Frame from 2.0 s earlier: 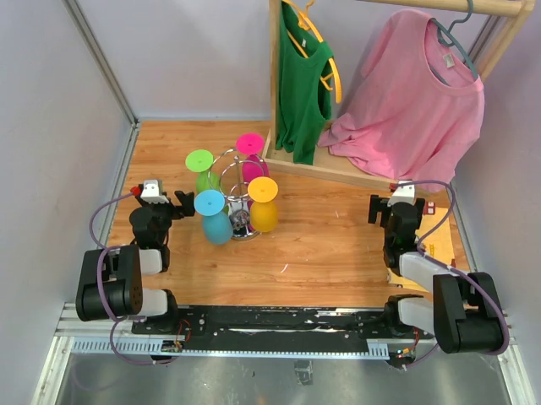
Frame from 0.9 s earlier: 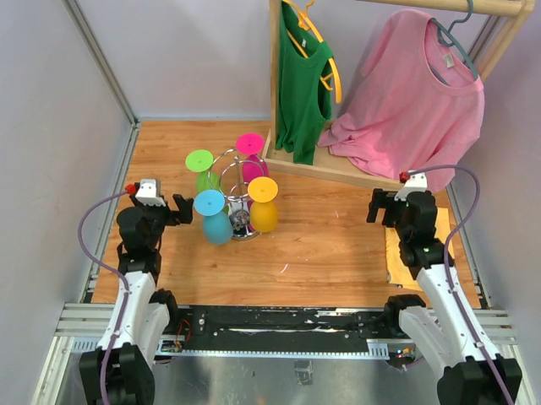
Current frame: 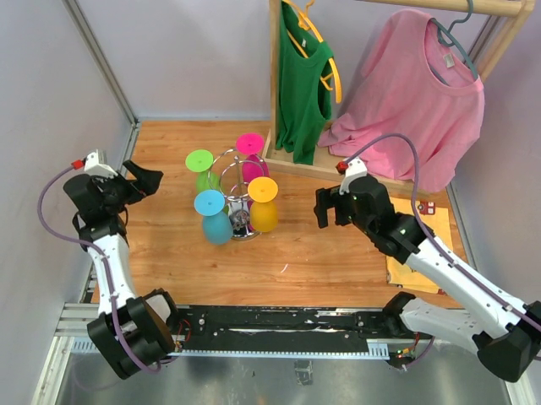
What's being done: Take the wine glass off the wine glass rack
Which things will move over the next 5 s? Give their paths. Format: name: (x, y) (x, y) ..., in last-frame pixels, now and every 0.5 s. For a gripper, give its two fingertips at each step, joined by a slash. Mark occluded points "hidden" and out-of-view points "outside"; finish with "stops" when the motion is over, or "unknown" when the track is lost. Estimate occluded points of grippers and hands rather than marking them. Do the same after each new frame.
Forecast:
green wine glass: (205, 175) (205, 175) (205, 175) (205, 175) (206, 175) (206, 175) (206, 175) (209, 176) (206, 169) (206, 168) (201, 164)
robot's left gripper: (140, 181)/(161, 172) (161, 176)/(170, 165) (182, 173)/(186, 162) (185, 165)/(187, 157) (189, 164)/(190, 157) (191, 164)/(191, 162) (192, 165)/(192, 165) (192, 165)/(192, 165) (189, 155)/(189, 155) (189, 156)/(189, 156) (186, 151)/(186, 151)
robot's right gripper: (316, 209)/(346, 199) (298, 205)/(329, 193) (301, 203)/(331, 191) (301, 200)/(332, 189) (302, 200)/(333, 188) (302, 200)/(333, 188) (304, 200)/(335, 188) (304, 200)/(335, 189) stops

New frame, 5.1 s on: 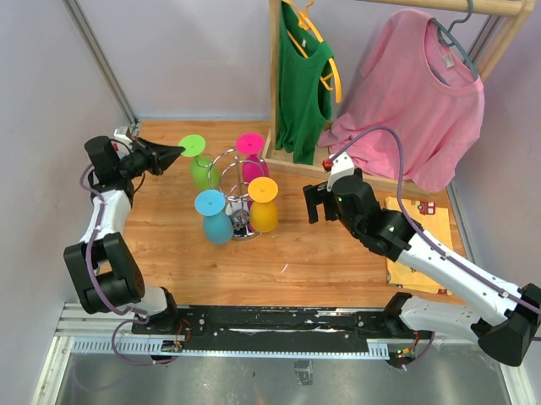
green wine glass: (200, 163) (179, 130) (221, 112) (262, 126) (311, 165) (342, 213) (351, 231) (356, 230) stops
robot's left gripper: (183, 149)/(183, 149) (170, 124)/(170, 124) (217, 112)/(217, 112) (260, 140)/(260, 140) (312, 199)/(312, 199) (330, 259)/(330, 259) (325, 262)/(325, 262) (328, 259)/(328, 259) stops
robot's right gripper: (308, 201)/(340, 190) (310, 200)/(342, 189) (349, 180)/(385, 177) (372, 192)/(410, 190) (381, 197)/(421, 194) (382, 187)/(422, 180) (363, 214)/(397, 201) (349, 220)/(377, 204) (352, 229)/(377, 212) (361, 214)/(392, 197) (351, 223)/(372, 208)

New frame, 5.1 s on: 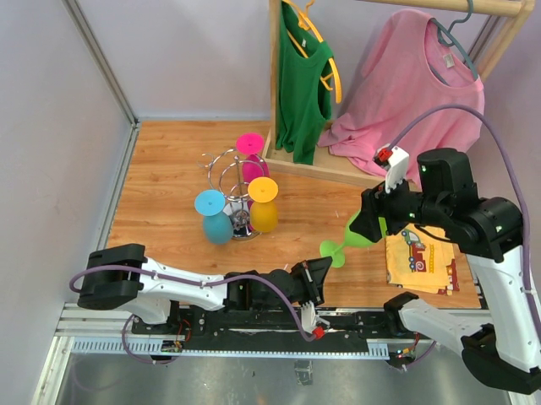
green wine glass: (359, 234) (368, 221) (379, 196) (374, 186) (364, 189) (363, 195) (363, 202) stops
robot's left gripper: (331, 259)/(331, 259) (332, 259)/(332, 259) (340, 244)/(326, 255) (320, 147)/(340, 181) (191, 80)/(239, 103) (194, 101)/(237, 122) (197, 105)/(238, 124) (195, 108)/(235, 126) (162, 124)/(199, 129) (178, 185)/(200, 175) (179, 196)/(193, 182)
robot's right gripper: (351, 227)/(369, 213) (355, 233)/(355, 233) (384, 189)/(385, 188) (361, 186)/(362, 185) (348, 189)/(348, 188) (347, 192)/(348, 191) (351, 195)/(352, 194) (339, 193)/(362, 189) (353, 184)/(386, 176) (346, 213)/(373, 201) (344, 219)/(370, 207)

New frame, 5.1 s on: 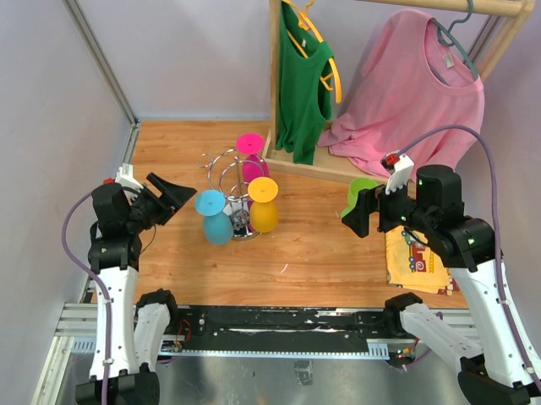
blue wine glass: (215, 218) (215, 218) (215, 218) (215, 218) (213, 216) (211, 218) (208, 219) (184, 178) (159, 137) (136, 92) (204, 77)
robot's left gripper: (183, 202)/(194, 189) (196, 214)/(203, 201) (201, 215)/(203, 208) (203, 212)/(204, 208) (205, 210)/(205, 210) (203, 206)/(203, 206) (201, 211)/(201, 211) (186, 199)/(186, 199) (161, 162)/(161, 162) (155, 117)/(155, 117) (196, 94)/(196, 94)
robot's right gripper: (343, 219)/(370, 207) (345, 220)/(372, 207) (344, 220)/(371, 208) (344, 221)/(371, 209) (344, 223)/(370, 211) (345, 224)/(371, 212) (345, 225)/(372, 213) (348, 230)/(374, 217) (348, 224)/(376, 212) (346, 188)/(376, 177) (353, 184)/(385, 174)

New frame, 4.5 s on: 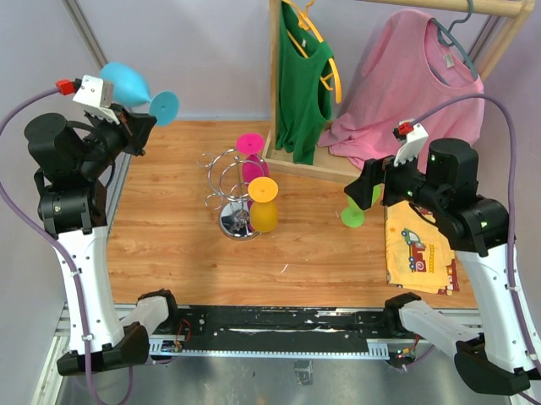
blue wine glass: (135, 91) (205, 77) (264, 100) (313, 169) (332, 221) (346, 254) (360, 237) (375, 219) (397, 202) (409, 185) (372, 168)
robot's left gripper: (155, 116)/(155, 116) (197, 94)/(197, 94) (259, 144)/(259, 144) (287, 208)/(287, 208) (308, 261)/(308, 261) (306, 269)/(306, 269) (311, 269)/(311, 269) (317, 264)/(312, 266) (345, 247)/(329, 259) (321, 60)/(364, 95) (123, 64)/(179, 69)
robot's right gripper: (346, 188)/(376, 177) (353, 184)/(385, 174) (374, 180)/(411, 170) (383, 192)/(421, 182) (378, 217)/(410, 199) (358, 252)/(379, 236) (350, 254)/(367, 241) (353, 246)/(354, 245) (399, 202)/(400, 201) (400, 194)/(401, 194) (365, 174)/(367, 174)

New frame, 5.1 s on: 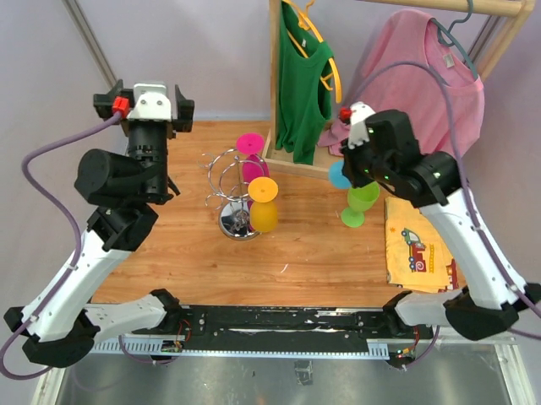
blue wine glass: (361, 165) (343, 174) (329, 183) (326, 191) (328, 201) stops
green tank top on yellow hanger: (303, 88) (303, 88) (303, 88) (306, 86) (303, 87) (303, 88) (323, 93) (314, 88) (314, 93) stops
robot's left gripper: (127, 78)/(180, 83) (164, 102)/(203, 104) (173, 118)/(209, 119) (176, 120)/(211, 121) (176, 121)/(211, 122) (175, 122)/(211, 123) (176, 123)/(211, 123) (178, 128)/(212, 129) (182, 115)/(215, 114) (211, 125)/(228, 118) (226, 133)/(233, 124)
robot's right gripper: (345, 171)/(346, 171) (325, 175)/(326, 174) (313, 190)/(314, 189) (310, 195)/(311, 194) (314, 200)/(315, 200) (309, 205)/(322, 200) (314, 195)/(337, 187) (306, 189)/(331, 181) (318, 189)/(347, 178) (339, 206)/(369, 193) (341, 215)/(372, 203)

